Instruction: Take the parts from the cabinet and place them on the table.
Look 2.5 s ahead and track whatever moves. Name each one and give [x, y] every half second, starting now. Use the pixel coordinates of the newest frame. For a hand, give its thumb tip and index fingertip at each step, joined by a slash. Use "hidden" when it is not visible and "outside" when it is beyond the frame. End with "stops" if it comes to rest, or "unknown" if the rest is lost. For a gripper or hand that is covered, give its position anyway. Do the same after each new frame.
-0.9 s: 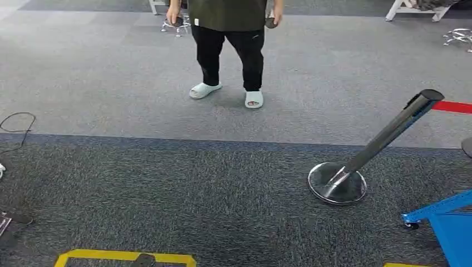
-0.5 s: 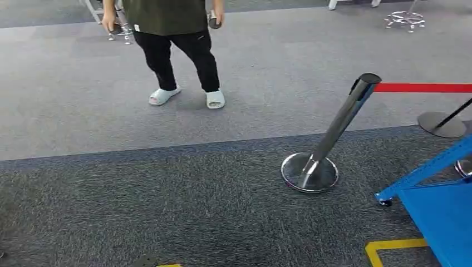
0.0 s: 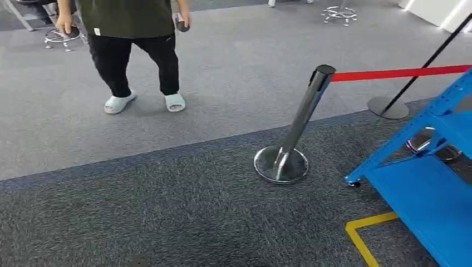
handheld VR controller: [181, 24] [126, 32] hidden hidden hidden hidden
human hand on the right: [185, 26]/[189, 28] [131, 35]/[134, 35] outside outside outside outside

